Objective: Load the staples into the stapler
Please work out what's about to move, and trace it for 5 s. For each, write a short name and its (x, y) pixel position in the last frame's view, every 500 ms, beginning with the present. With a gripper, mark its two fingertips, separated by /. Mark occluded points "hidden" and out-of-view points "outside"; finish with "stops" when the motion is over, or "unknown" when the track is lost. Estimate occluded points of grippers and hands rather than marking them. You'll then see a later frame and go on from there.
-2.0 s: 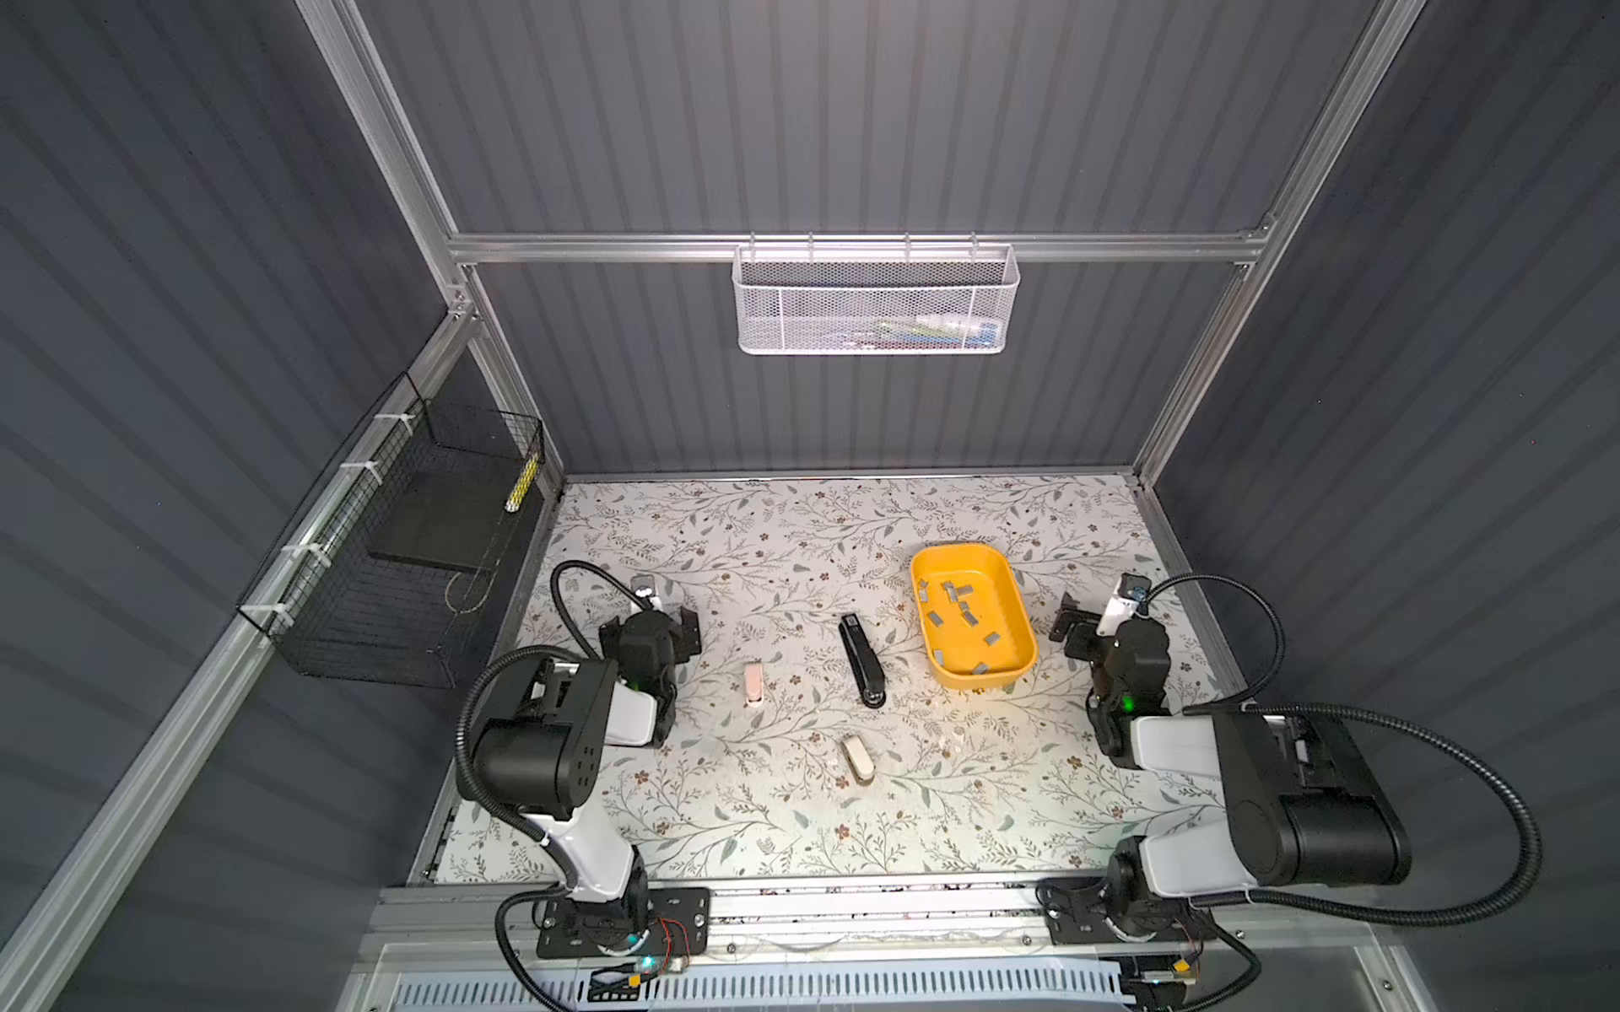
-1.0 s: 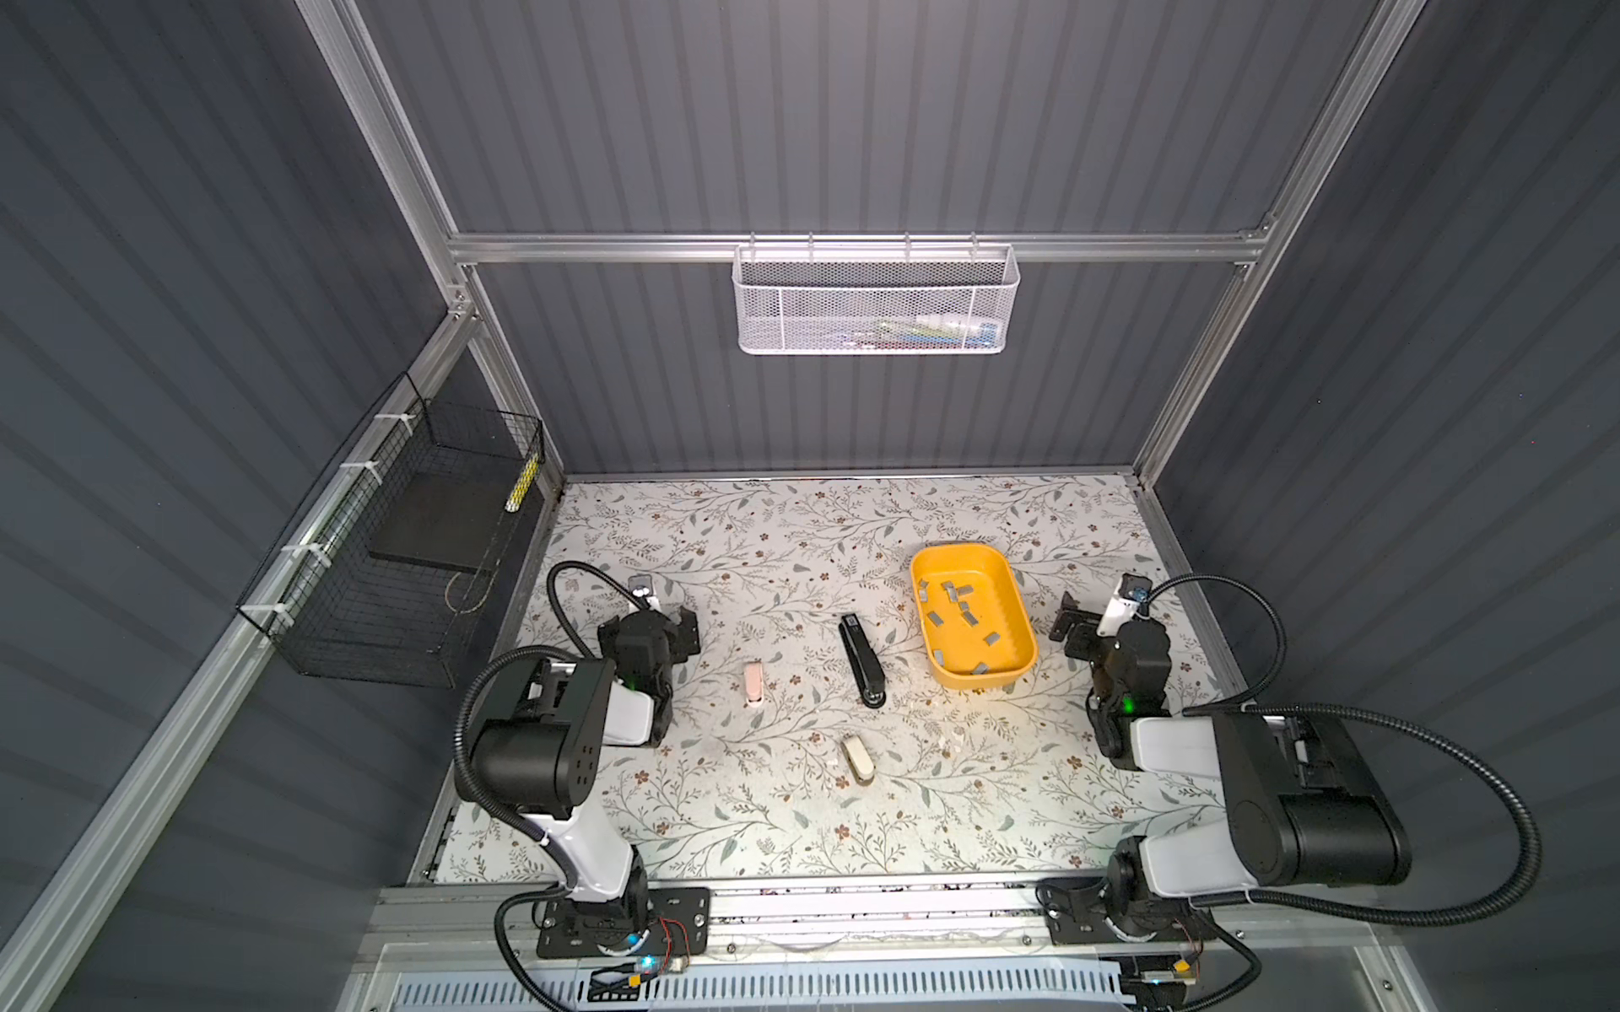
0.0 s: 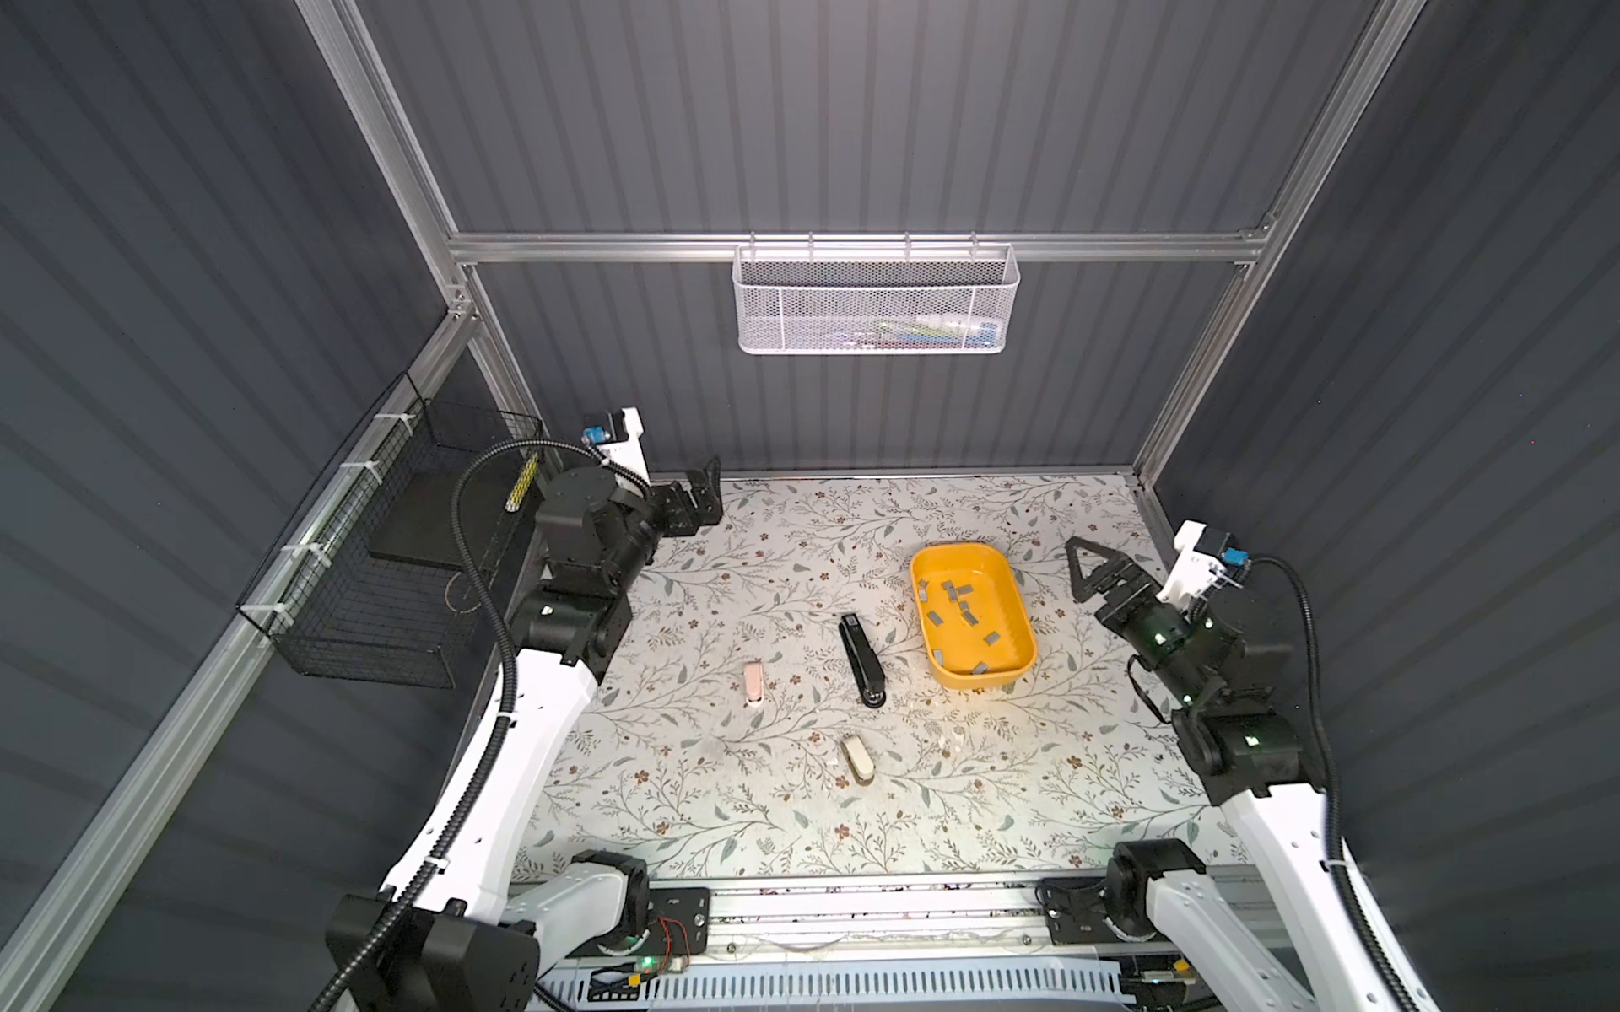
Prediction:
large black stapler: (863, 660) (863, 660) (863, 660) (861, 663) (843, 663) (845, 665) (837, 661) (843, 630) (856, 656) (859, 665) (848, 653)
robot's left gripper: (649, 461)/(719, 456) (875, 578)/(882, 631) (887, 667)/(868, 708) (880, 658)/(860, 697) (880, 668)/(870, 684) (875, 660)/(858, 690) (860, 658)/(853, 674) (865, 603)/(866, 622) (872, 646)/(875, 665) (879, 645)/(882, 664) (868, 632)/(870, 652)
robot's right gripper: (1071, 540)/(1106, 568) (1053, 558)/(1093, 585) (1019, 571)/(1064, 590) (1023, 569)/(1068, 587) (1023, 568)/(1069, 586) (1024, 568)/(1070, 586) (1022, 568)/(1068, 587) (956, 613)/(982, 620) (923, 650)/(938, 653) (897, 665)/(908, 668) (883, 648)/(892, 649)

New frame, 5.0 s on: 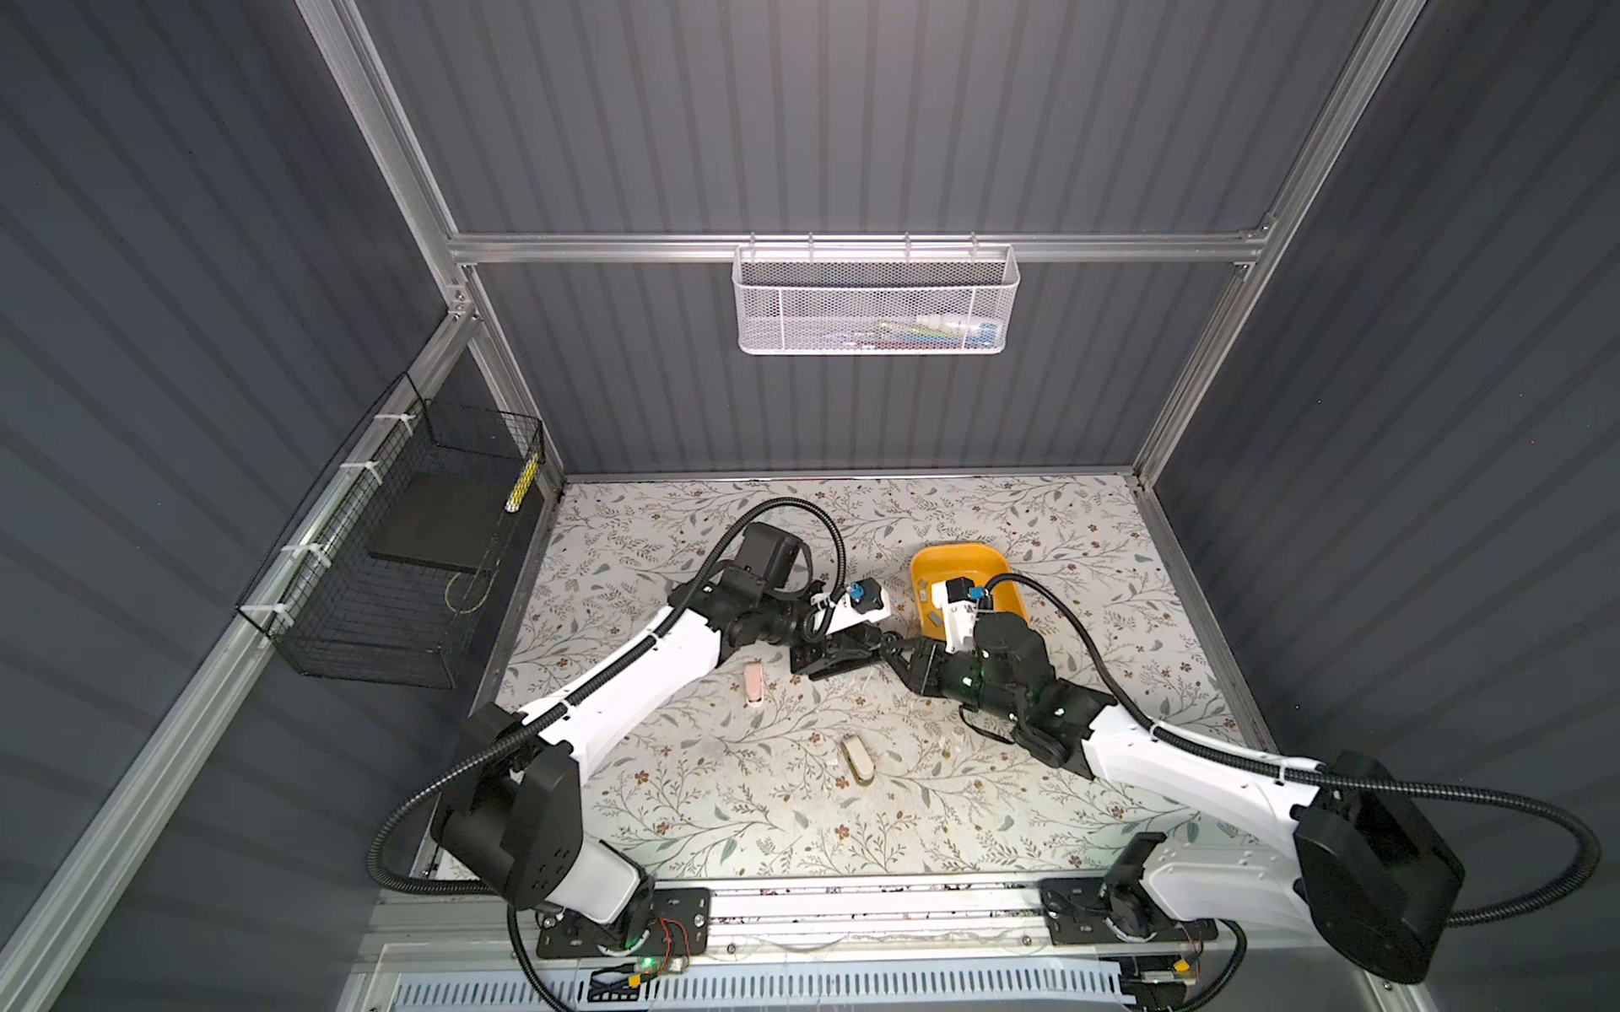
large black stapler: (848, 653) (845, 653) (840, 650) (821, 641) (836, 667) (846, 686) (839, 688) (834, 690) (836, 687) (850, 689) (855, 691)
robot's left gripper: (868, 632)/(870, 652) (854, 627)/(854, 648) (831, 620)/(829, 642) (815, 610)/(814, 632) (845, 646)/(842, 666) (854, 662)/(850, 682) (842, 662)/(839, 682) (844, 662)/(840, 683) (833, 649)/(829, 670) (824, 627)/(820, 647) (806, 627)/(804, 648)
robot's right gripper: (883, 648)/(892, 649) (889, 646)/(899, 649) (888, 646)/(904, 649) (906, 659)/(922, 662) (923, 630)/(938, 623) (860, 669)/(875, 654) (847, 687)/(861, 672) (845, 710)/(858, 693) (851, 707)/(858, 698) (893, 718)/(901, 710) (903, 725)/(911, 717)

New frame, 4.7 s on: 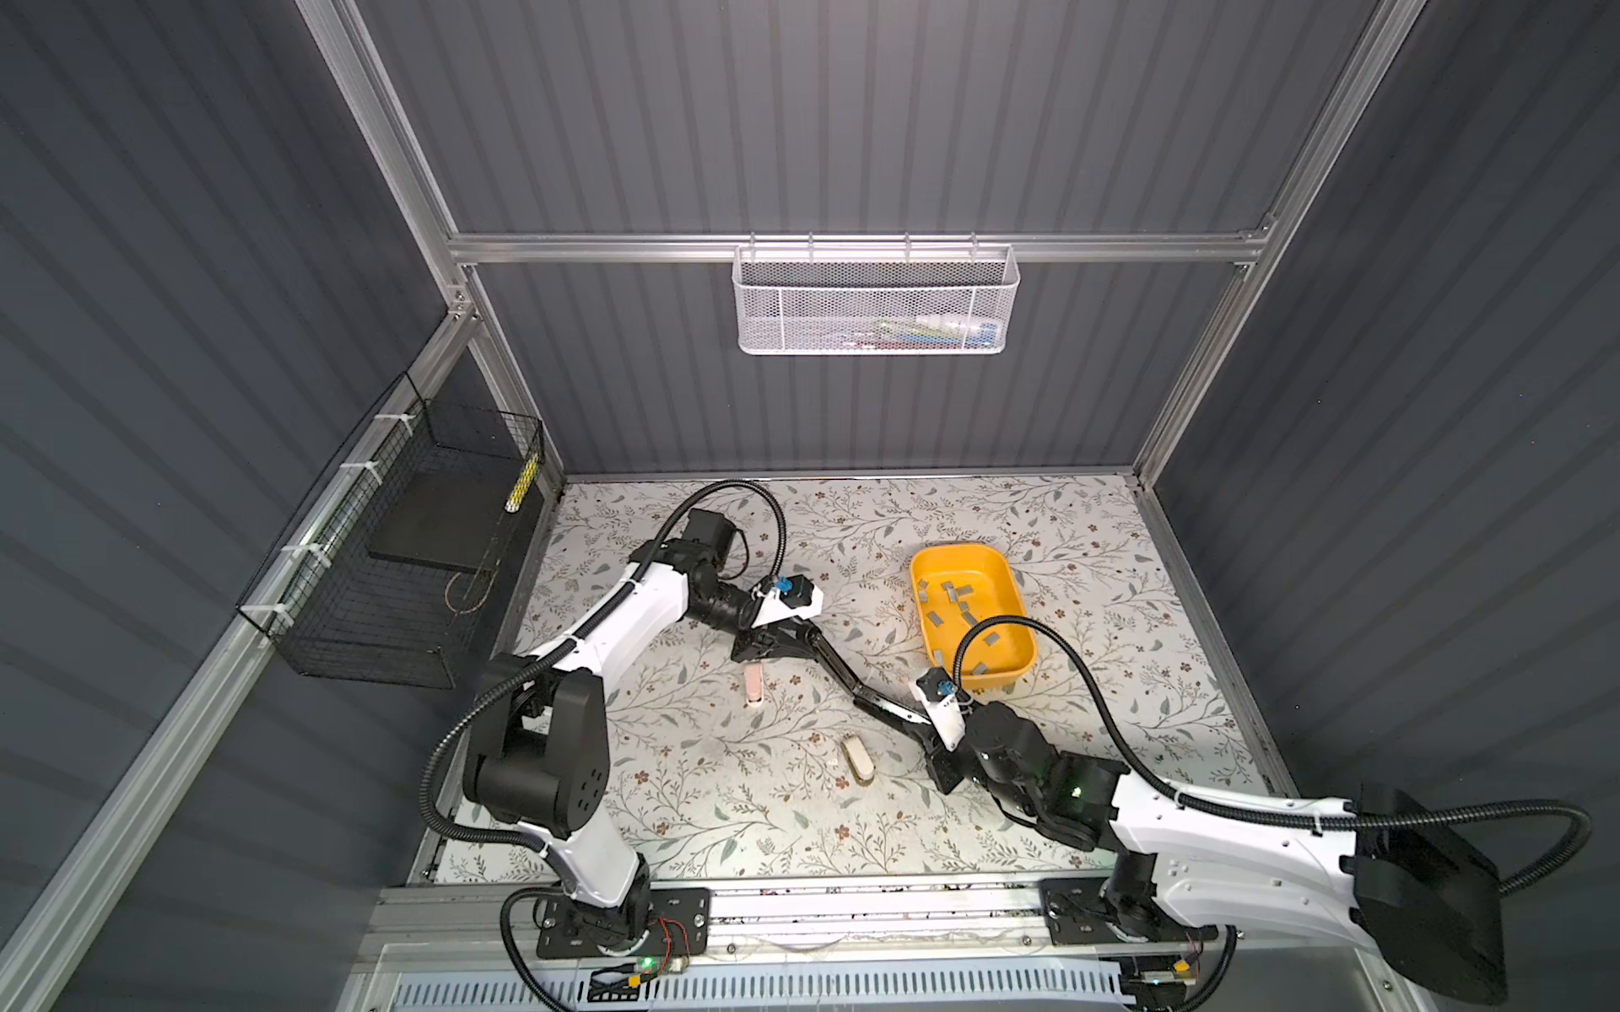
large black stapler: (858, 691) (853, 691) (848, 685) (844, 676) (845, 677) (847, 682) (856, 674) (864, 665) stops
robot's left gripper: (813, 630)/(810, 650) (797, 610)/(795, 640) (786, 573)/(789, 606) (680, 460)/(749, 476) (713, 491)/(772, 500) (798, 541)/(847, 557) (797, 579)/(845, 591) (760, 569)/(807, 574) (766, 490)/(812, 532) (869, 663)/(858, 714) (882, 768)/(854, 808)
robot's right gripper: (906, 724)/(914, 716) (893, 733)/(901, 726) (885, 723)/(893, 717) (871, 721)/(879, 715) (870, 728)/(886, 717) (873, 723)/(886, 714) (873, 726)/(882, 719) (889, 708)/(897, 704) (902, 707)/(924, 697) (917, 676)/(958, 664) (982, 604)/(1027, 611)

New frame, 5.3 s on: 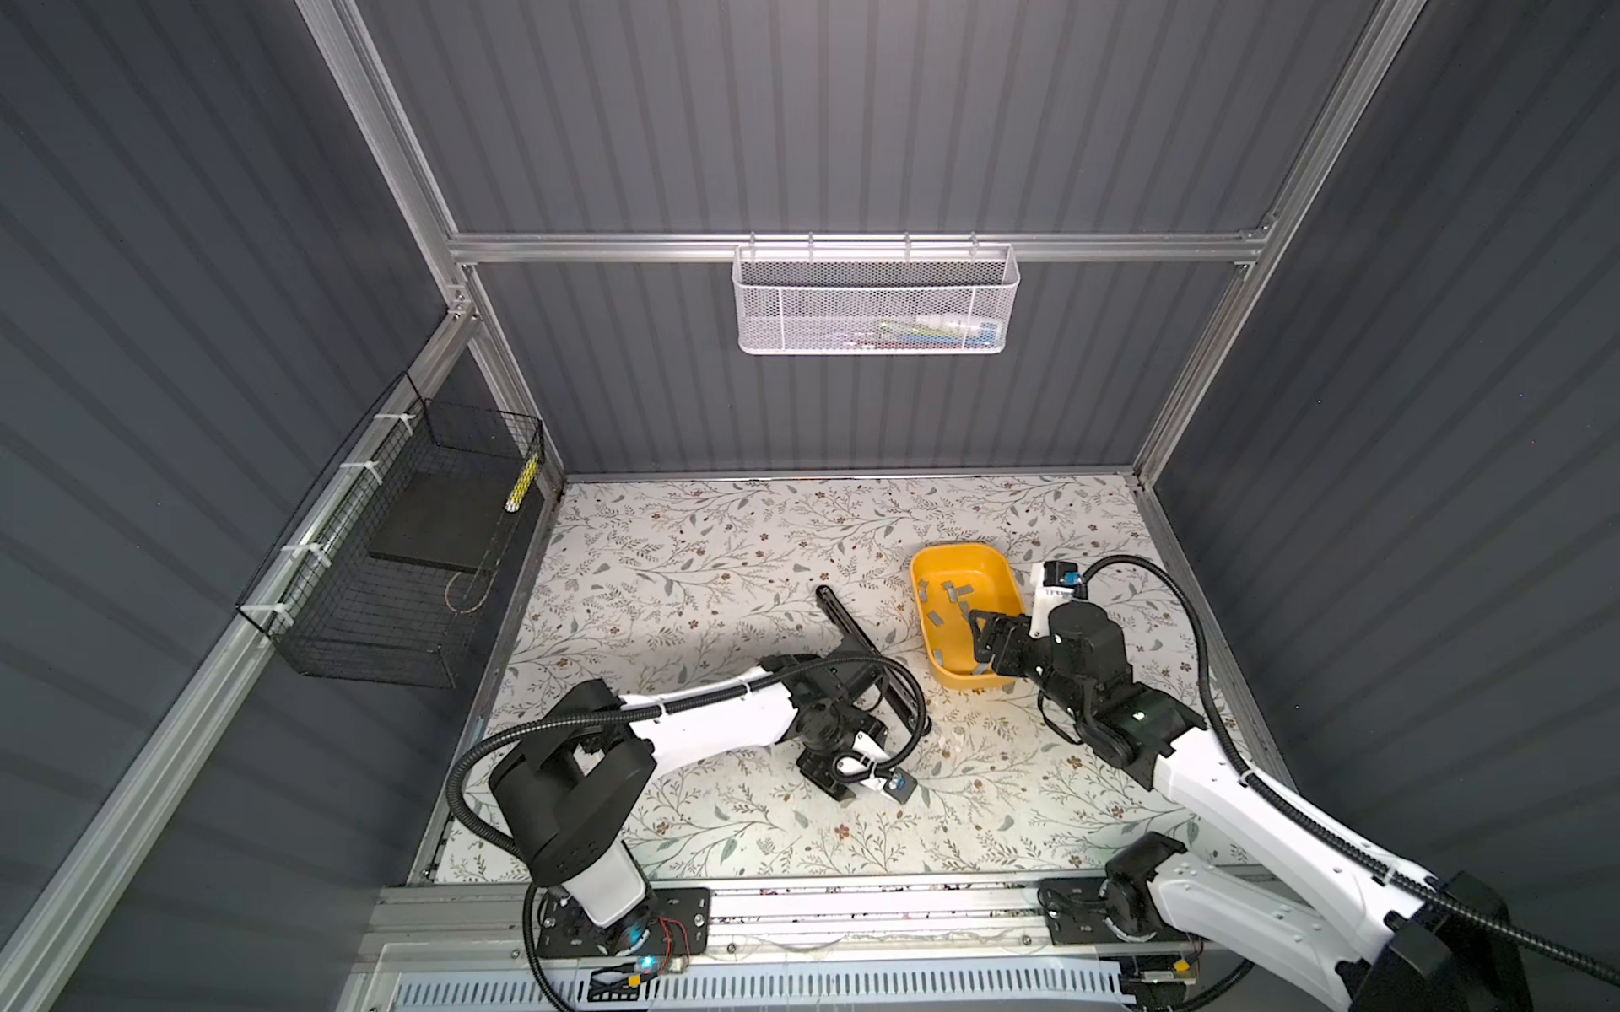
small beige stapler: hidden hidden (848, 683) (859, 663) (878, 625) (882, 632) (887, 639) (894, 655) (881, 643) (886, 658) (902, 690)
robot's left gripper: (880, 753)/(853, 793) (876, 752)/(861, 775) (874, 749)/(866, 763) (884, 565)/(887, 583) (888, 604)/(891, 622) (905, 620)/(906, 639) (909, 628)/(910, 646) (907, 640)/(906, 659) (894, 626)/(894, 644) (906, 653)/(903, 672) (921, 688)/(915, 707)
robot's right gripper: (972, 614)/(1018, 620) (966, 615)/(1013, 620) (970, 613)/(1013, 618) (958, 620)/(985, 618) (919, 642)/(932, 636) (913, 646)/(924, 639) (911, 647)/(918, 644) (913, 645)/(924, 644) (946, 650)/(974, 631) (908, 700)/(939, 648) (888, 709)/(908, 666)

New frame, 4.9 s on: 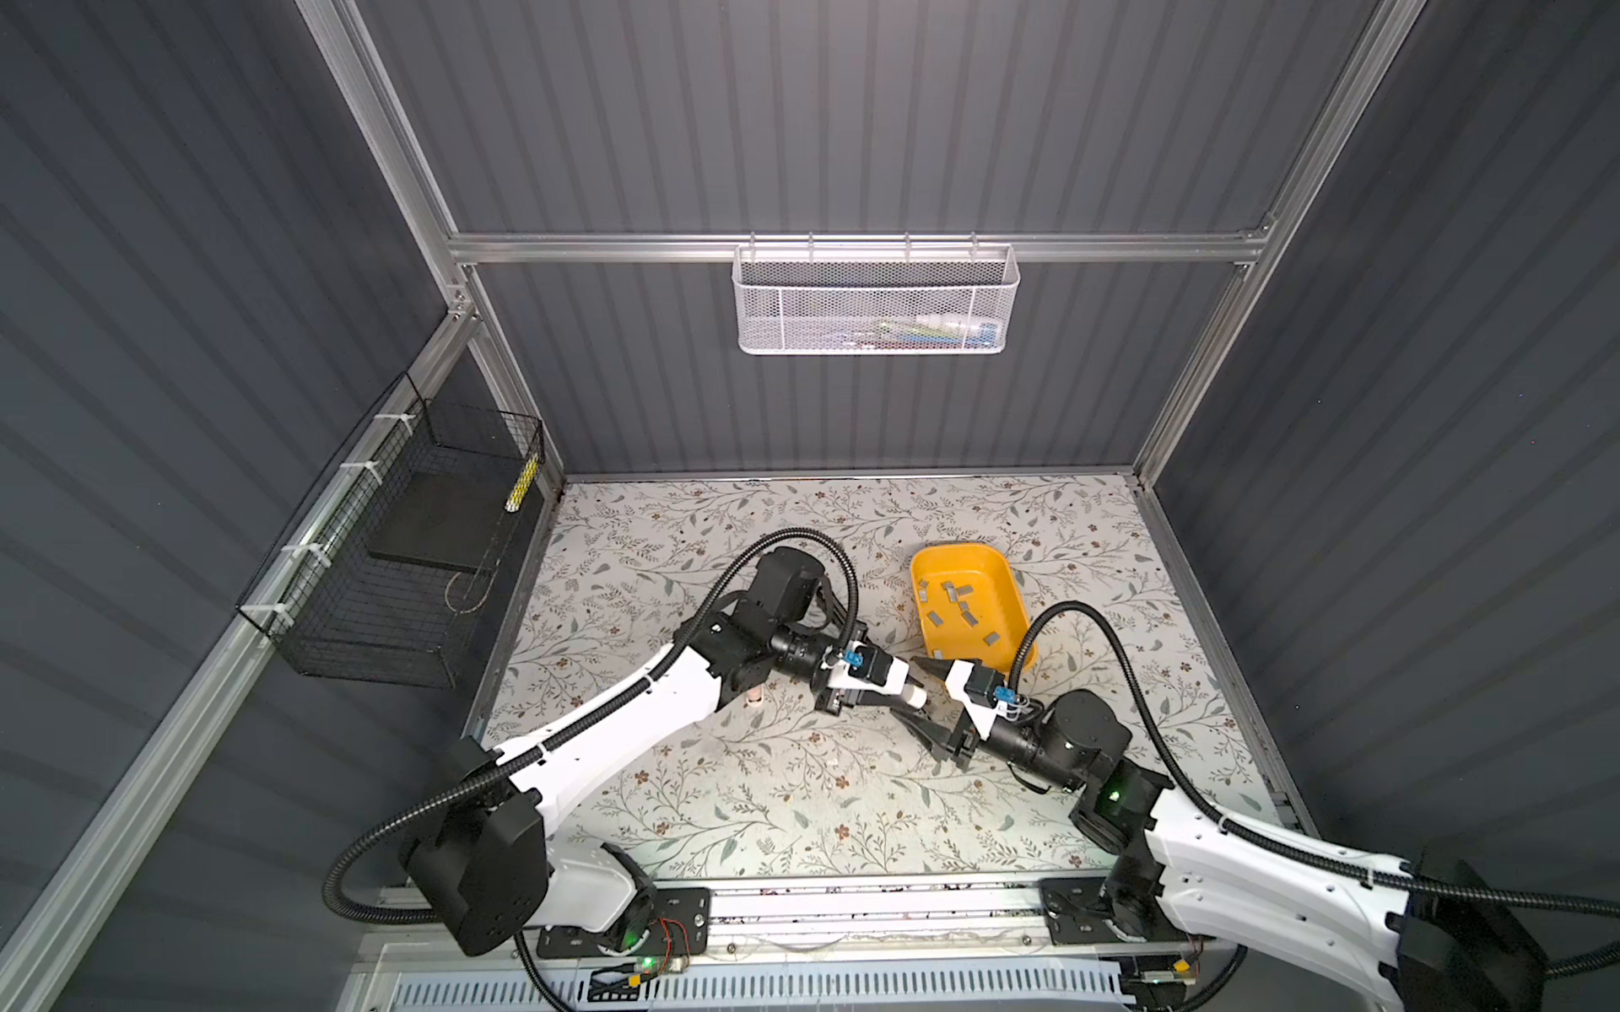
small beige stapler: (901, 691) (904, 688) (891, 678) (872, 687) (859, 696) (862, 706) (866, 714) stops
small pink stapler: (754, 683) (754, 683) (754, 683) (754, 683) (754, 683) hidden hidden hidden hidden hidden (868, 607)
robot's left gripper: (921, 688)/(915, 707) (920, 688)/(914, 707) (880, 626)/(877, 660) (815, 535)/(817, 582) (754, 630)/(732, 670) (753, 666)/(722, 697) (763, 674)/(739, 693) (757, 684)/(746, 692) (781, 649)/(772, 661) (827, 539)/(831, 556) (870, 598)/(875, 614)
robot's right gripper: (891, 709)/(913, 663) (885, 704)/(892, 689) (885, 686)/(893, 671) (867, 689)/(877, 678) (852, 723)/(863, 714) (860, 726)/(871, 718) (858, 725)/(879, 710) (868, 708)/(890, 693) (884, 702)/(899, 691) (946, 661)/(981, 647) (935, 646)/(957, 637)

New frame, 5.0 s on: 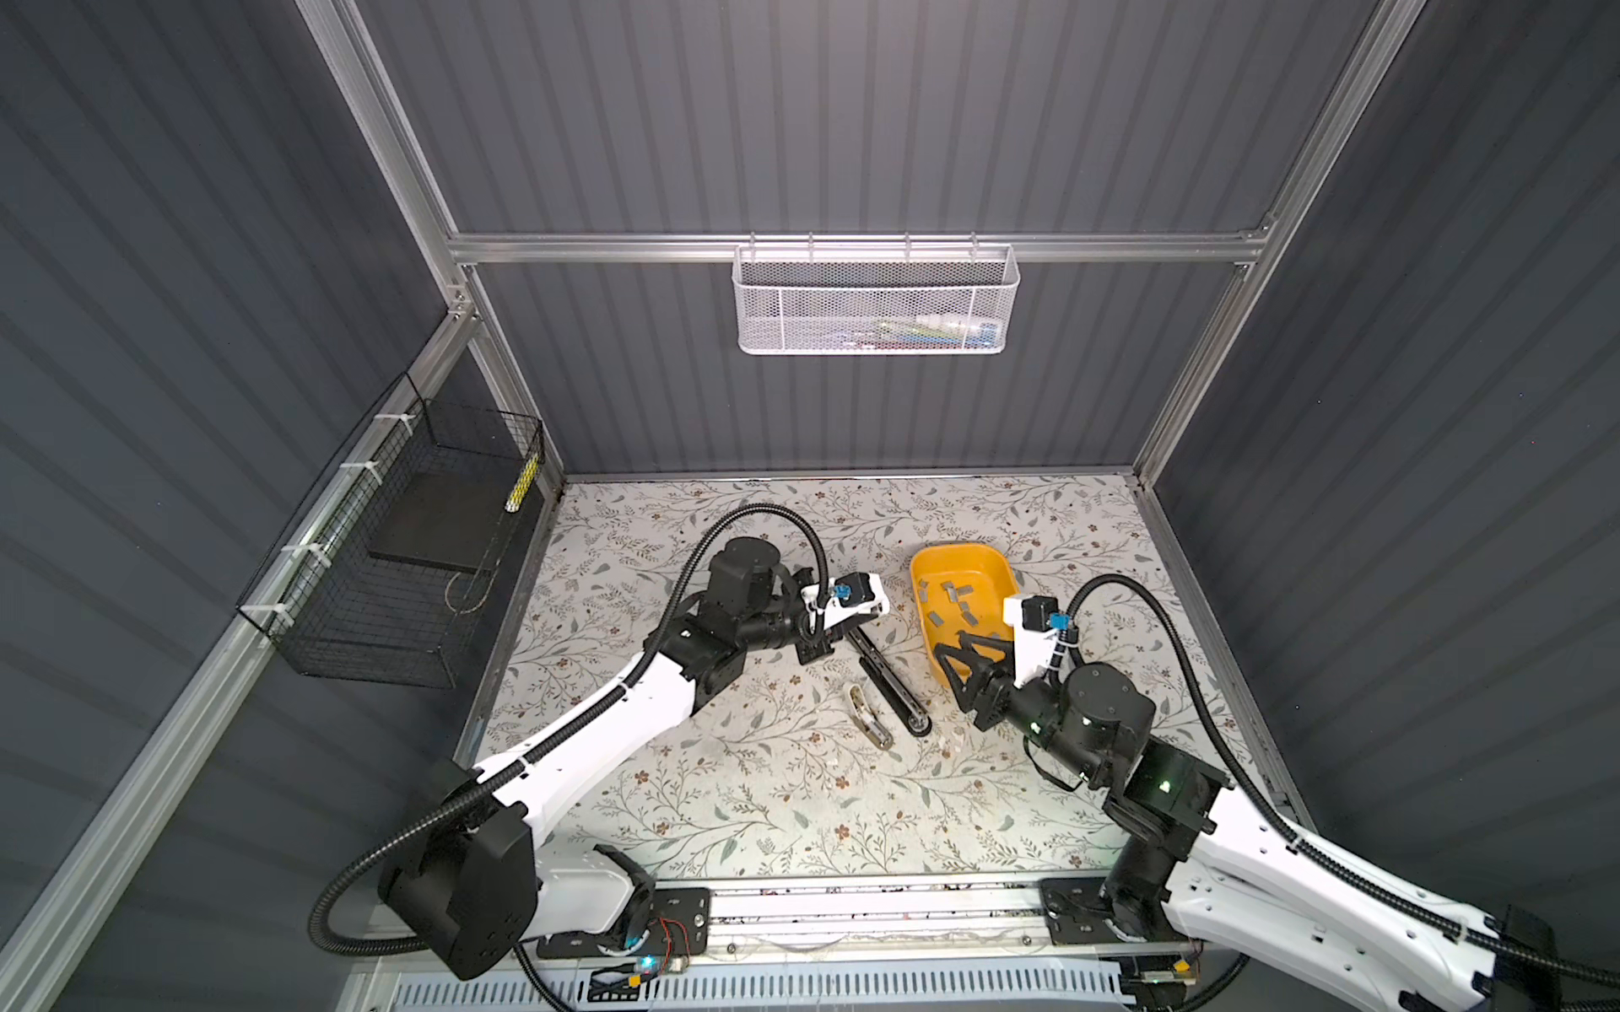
small pink stapler: (868, 607) (876, 612) (881, 631) (883, 649) (885, 670) (884, 693) (882, 694) (865, 699) (837, 710) hidden hidden
robot's left gripper: (870, 597)/(875, 614) (876, 605)/(879, 623) (879, 624)/(881, 642) (882, 633)/(882, 652) (885, 667)/(882, 687) (887, 686)/(882, 705) (892, 690)/(886, 710) (890, 638)/(887, 691) (717, 489)/(786, 526) (691, 491)/(765, 517) (701, 489)/(773, 516)
robot's right gripper: (935, 646)/(958, 637) (885, 622)/(901, 617) (902, 618)/(908, 617) (922, 627)/(944, 623) (897, 694)/(921, 652) (876, 716)/(886, 683) (867, 710)/(877, 681) (867, 700)/(874, 682) (833, 724)/(844, 712) (817, 751)/(830, 742) (811, 735)/(825, 727)

